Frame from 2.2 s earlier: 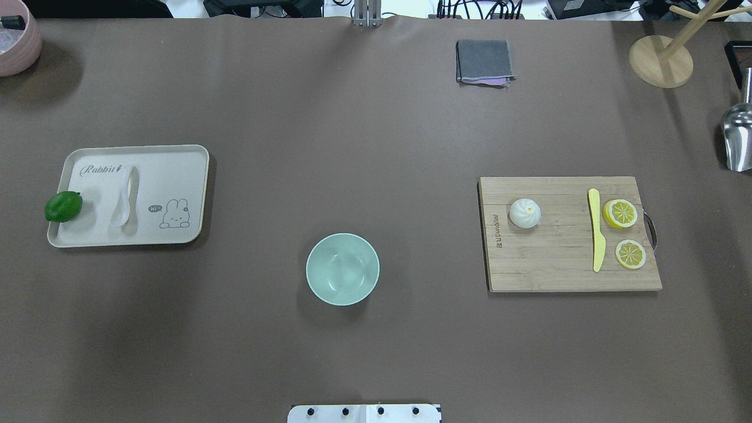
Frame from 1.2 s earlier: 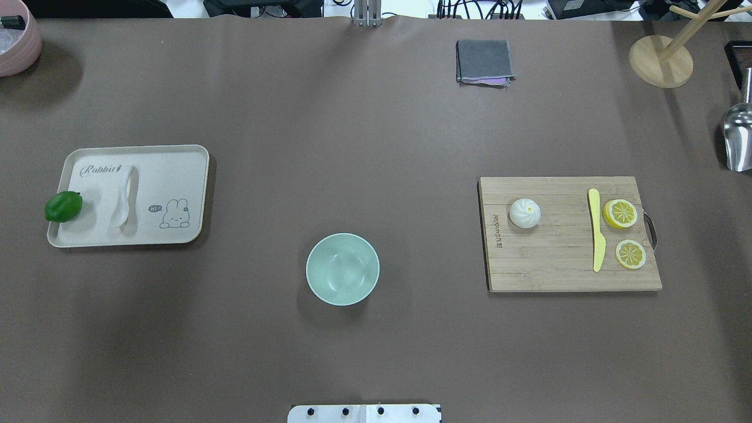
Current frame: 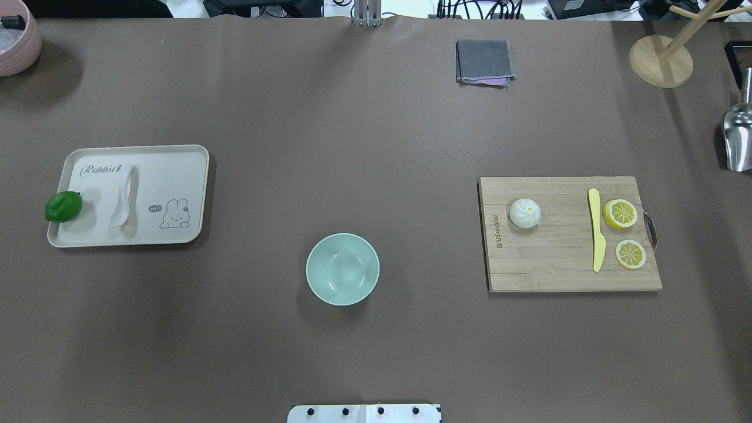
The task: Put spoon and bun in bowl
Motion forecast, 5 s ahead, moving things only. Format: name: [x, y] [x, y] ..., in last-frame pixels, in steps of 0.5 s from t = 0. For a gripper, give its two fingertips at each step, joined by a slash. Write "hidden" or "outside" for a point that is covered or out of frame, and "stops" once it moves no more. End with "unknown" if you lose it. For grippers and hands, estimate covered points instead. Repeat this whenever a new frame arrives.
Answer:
white ceramic spoon: [123, 199] [123, 199] [123, 199] [123, 199] [123, 199] [123, 199] [123, 199] [123, 199] [134, 194] [199, 203] [279, 226]
robot's left gripper: outside outside [4, 107]/[43, 113] [68, 138]/[109, 141] [95, 161]/[133, 163] [104, 170]/[135, 173] [113, 175]/[135, 178] [119, 179]/[136, 181] [132, 175]/[139, 176] [181, 165]/[187, 165] [295, 210]/[302, 208]
robot's right gripper: outside outside [715, 161]/outside [599, 170]/[644, 175] [573, 182]/[617, 190] [570, 184]/[615, 192] stops

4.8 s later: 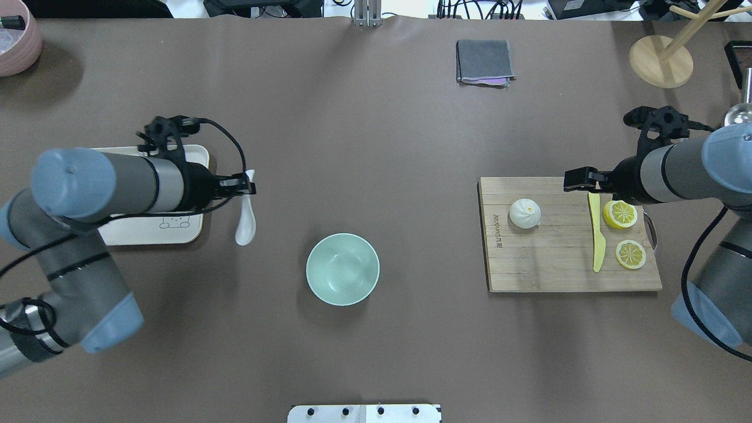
white ceramic spoon: [247, 210] [327, 249] [344, 255] stops
white steamed bun: [524, 213] [524, 213] [524, 213] [524, 213] [524, 213] [524, 213] [524, 213] [520, 211] [494, 202] [451, 200] hidden
robot's left gripper: [246, 189]/[253, 188] [329, 229]/[337, 227] [329, 235]/[349, 230] [284, 223]/[327, 220] [185, 178]/[226, 184] [168, 171]/[209, 179] stops
robot's right gripper: [567, 186]/[611, 194] [567, 186]/[611, 194] [566, 186]/[611, 193] [552, 183]/[598, 192] [518, 205]/[564, 211] [516, 213]/[552, 217] [514, 212]/[541, 215] [518, 212]/[527, 213] [491, 200]/[497, 201] [434, 203]/[439, 204] [375, 233]/[380, 236]

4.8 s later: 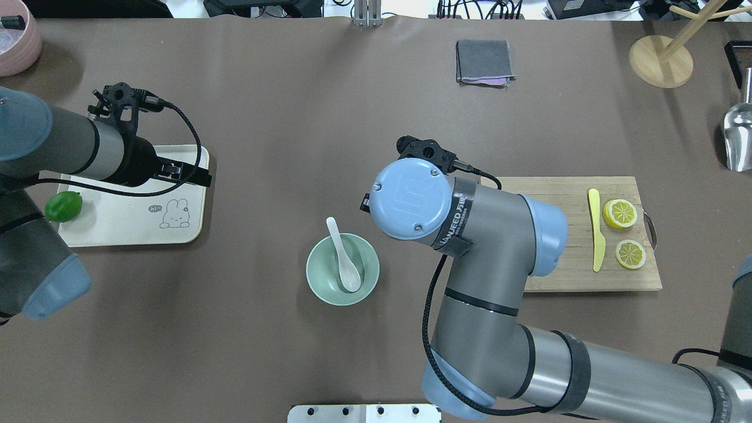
robot's left gripper: [168, 173]/[209, 181] [168, 175]/[210, 183] [169, 175]/[210, 182] [161, 172]/[203, 179] [79, 137]/[123, 151] outside/[19, 146] outside outside outside outside outside
robot's right gripper: [397, 220]/[401, 222] [355, 245]/[360, 247] [330, 245]/[362, 258] [358, 202]/[406, 217] [480, 159]/[525, 165] [632, 154]/[678, 154] outside outside outside outside outside

